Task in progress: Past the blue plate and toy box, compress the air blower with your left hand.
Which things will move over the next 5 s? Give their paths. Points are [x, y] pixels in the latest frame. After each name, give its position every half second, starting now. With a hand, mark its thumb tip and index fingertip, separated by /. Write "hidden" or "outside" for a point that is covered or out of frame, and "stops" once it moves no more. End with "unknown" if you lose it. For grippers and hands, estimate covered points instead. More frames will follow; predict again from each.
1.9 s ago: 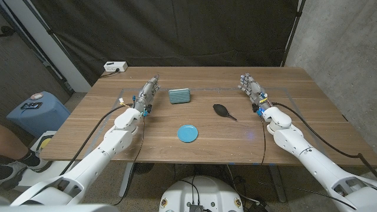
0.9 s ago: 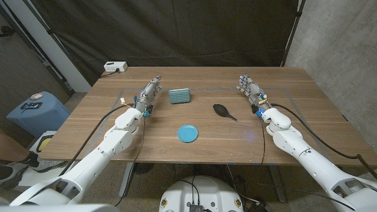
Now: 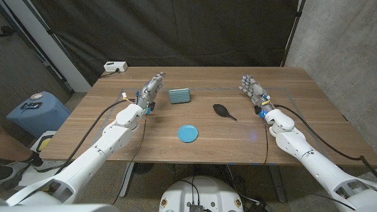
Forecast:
left robot hand: [163, 75]/[165, 73] [166, 73]/[169, 71] [172, 70]/[174, 65] [179, 69]/[181, 62] [186, 69]/[188, 62] [190, 71]/[193, 64] [195, 73]/[198, 65] [199, 76]/[203, 67] [204, 81]/[208, 69] [206, 84]/[211, 72] [207, 86]/[216, 75]
right robot hand: [249, 75]/[244, 77] [251, 75]/[246, 77] [253, 75]/[247, 76] [254, 74]/[249, 75] [254, 73]/[249, 75] [255, 74]/[249, 75] [255, 74]/[250, 75] [256, 75]/[251, 76] [257, 76]/[252, 77] [258, 76]/[253, 78] [260, 77]/[255, 78]

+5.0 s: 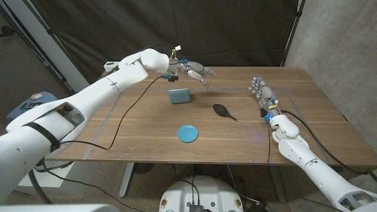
left robot hand: [207, 86]/[216, 75] [207, 88]/[218, 77] [207, 89]/[219, 79] [207, 90]/[220, 81] [209, 92]/[222, 83] [210, 95]/[224, 87] [210, 97]/[224, 91] [211, 101]/[225, 95] [211, 104]/[225, 98] [212, 105]/[226, 100] [212, 107]/[227, 102]
right robot hand: [260, 77]/[255, 78] [261, 78]/[256, 79] [263, 79]/[258, 80] [264, 79]/[259, 80] [266, 79]/[261, 80] [267, 79]/[262, 81] [269, 81]/[264, 81] stops

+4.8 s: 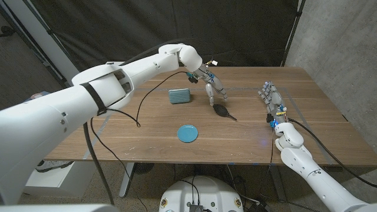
left robot hand: [212, 106]/[226, 101] [213, 108]/[227, 104] [213, 110]/[228, 106] [213, 111]/[227, 107] [212, 112]/[227, 107] [212, 112]/[226, 107] [211, 112]/[225, 106] [211, 112]/[225, 106] [212, 113]/[225, 106] stops
right robot hand: [270, 82]/[266, 83] [271, 82]/[267, 84] [272, 83]/[268, 84] [274, 83]/[269, 84] [274, 84]/[270, 85] [275, 85]/[270, 86] stops

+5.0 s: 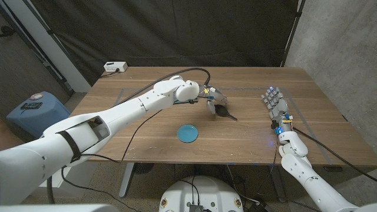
right robot hand: [277, 87]/[271, 88] [279, 83]/[272, 83] [279, 80]/[272, 81] [278, 79]/[271, 79] [278, 78]/[271, 79] [278, 78]/[271, 79] [278, 79]/[271, 79] [277, 79]/[271, 80] [277, 80]/[270, 81] stops

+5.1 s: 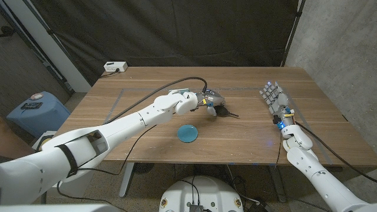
black rubber air blower: [223, 111] [223, 112] [222, 109] [222, 107] [221, 104] [221, 101] [221, 98] [221, 95] [220, 92] [218, 89] [216, 87]
left robot hand: [215, 115]/[224, 108] [216, 114]/[224, 108] [216, 112]/[224, 105] [215, 109]/[223, 101] [215, 107]/[221, 99] [215, 105]/[220, 96] [215, 102]/[219, 93] [215, 99]/[218, 90] [215, 96]/[216, 87] [214, 94]/[214, 85] [212, 91]/[211, 83]
right robot hand: [276, 82]/[269, 83] [275, 82]/[268, 84] [273, 81]/[266, 82] [272, 80]/[265, 81] [270, 79]/[263, 80] [268, 77]/[261, 79] [266, 77]/[259, 78] [265, 76]/[258, 78] [264, 76]/[257, 77] stops

